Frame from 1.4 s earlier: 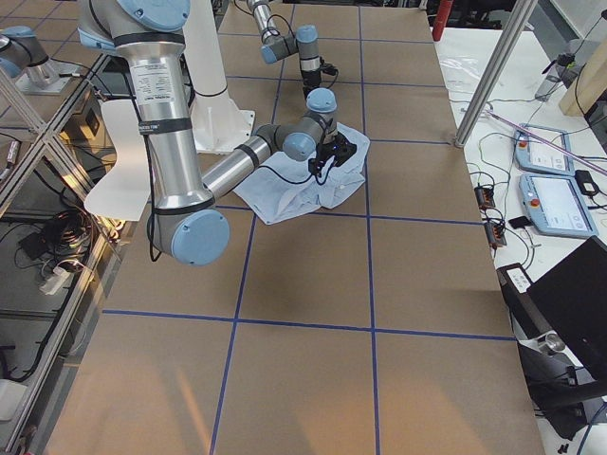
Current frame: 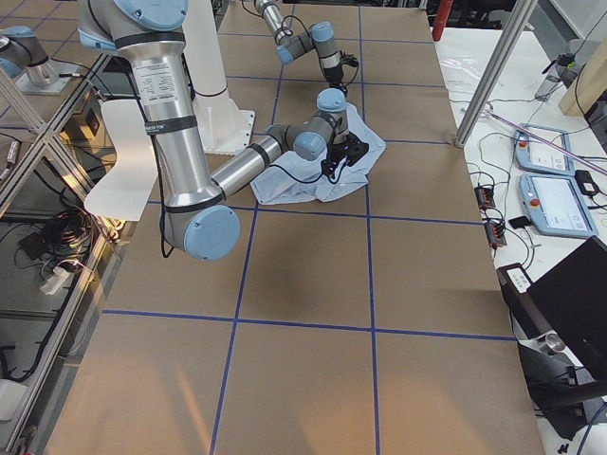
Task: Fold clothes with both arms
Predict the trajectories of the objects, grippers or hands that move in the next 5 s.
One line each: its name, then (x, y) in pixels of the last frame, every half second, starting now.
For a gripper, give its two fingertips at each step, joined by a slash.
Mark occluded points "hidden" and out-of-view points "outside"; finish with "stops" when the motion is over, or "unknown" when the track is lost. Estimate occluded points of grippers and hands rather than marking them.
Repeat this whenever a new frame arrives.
light blue shirt: (322, 161) (332, 154) (342, 147) (350, 142) stops
robot's left gripper: (344, 107)/(344, 107) (394, 106)/(394, 106) (406, 103)/(408, 105) (386, 88)/(392, 89) (378, 79)/(383, 80) (376, 77)/(380, 78) (375, 76)/(380, 77) stops
robot's right gripper: (351, 162)/(334, 178) (352, 162)/(335, 177) (350, 156)/(334, 172) (332, 143)/(320, 160) (313, 138)/(308, 153) (309, 138)/(310, 151) (309, 147)/(313, 158) (311, 162)/(318, 172) (306, 159)/(309, 171) (296, 145)/(286, 159) (287, 138)/(270, 149)

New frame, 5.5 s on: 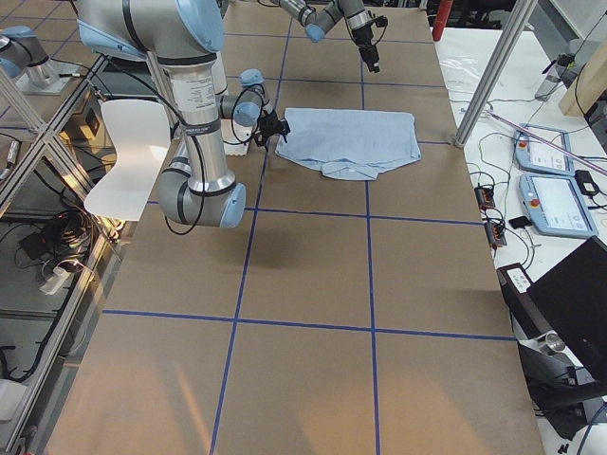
robot's left gripper: (373, 72)/(378, 73) (372, 70)/(377, 71) (372, 70)/(376, 71) (371, 70)/(376, 71) (371, 70)/(376, 71) (369, 69)/(374, 69) (344, 73)/(350, 73) (307, 98)/(313, 99) (288, 108)/(294, 111) (283, 110)/(289, 113) (283, 112)/(287, 113)
robot's right gripper: (286, 143)/(269, 151) (287, 144)/(270, 152) (289, 142)/(273, 150) (289, 144)/(273, 152) (286, 147)/(279, 150) (288, 145)/(288, 145) stops

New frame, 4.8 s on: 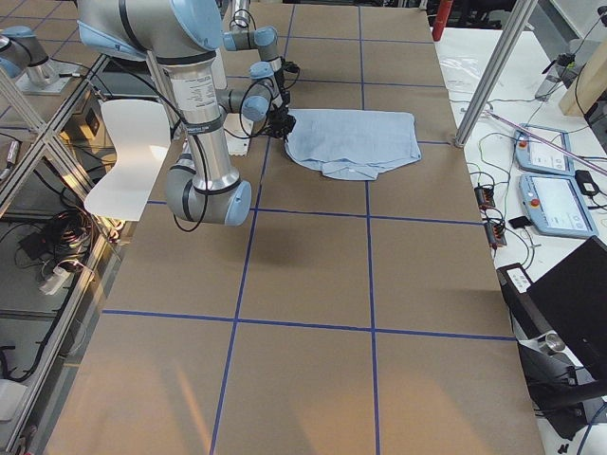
robot's left gripper: (282, 111)/(287, 113) (285, 113)/(285, 113) (284, 110)/(284, 110) (277, 101)/(277, 101) (274, 84)/(274, 84) (303, 79)/(303, 79) (342, 87)/(342, 87) (375, 95)/(375, 95) (391, 98)/(391, 98) (388, 98)/(394, 99) (383, 89)/(387, 91)
robot's right gripper: (287, 143)/(287, 143) (287, 142)/(287, 142) (287, 141)/(287, 141) (281, 135)/(281, 135) (275, 123)/(275, 123) (307, 119)/(306, 119) (349, 125)/(349, 125) (377, 135)/(377, 135) (388, 139)/(387, 139) (402, 140)/(393, 148) (413, 158)/(402, 173)

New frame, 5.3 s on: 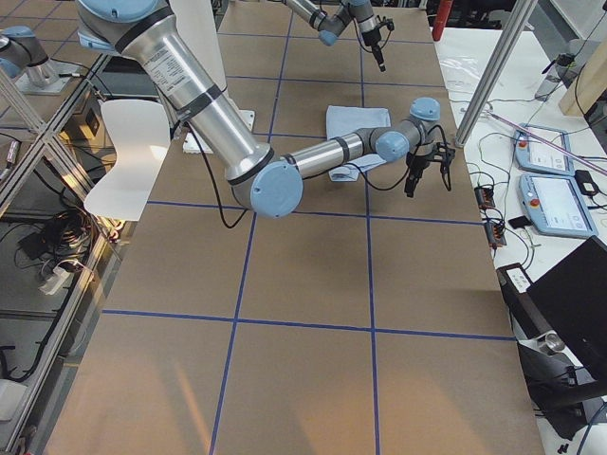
robot's left gripper: (382, 67)/(383, 71) (375, 20)/(371, 26) outside/(356, 0) outside outside outside outside stops
robot's right gripper: (419, 180)/(411, 198) (411, 225)/(408, 251) (363, 282)/(366, 314) (349, 292)/(353, 325) (349, 294)/(352, 327) (331, 281)/(334, 314) (322, 280)/(326, 311) (326, 277)/(330, 307) (328, 281)/(331, 312) (329, 280)/(332, 311) (330, 276)/(334, 307)

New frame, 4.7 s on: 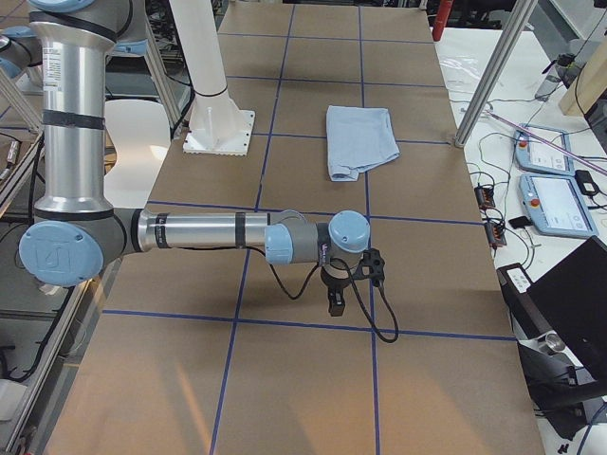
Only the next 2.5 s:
robot's right gripper: (329, 279)/(332, 310) (332, 273)/(336, 304) (336, 263)/(342, 294) (337, 260)/(344, 290) (338, 258)/(345, 288) (339, 254)/(346, 284)

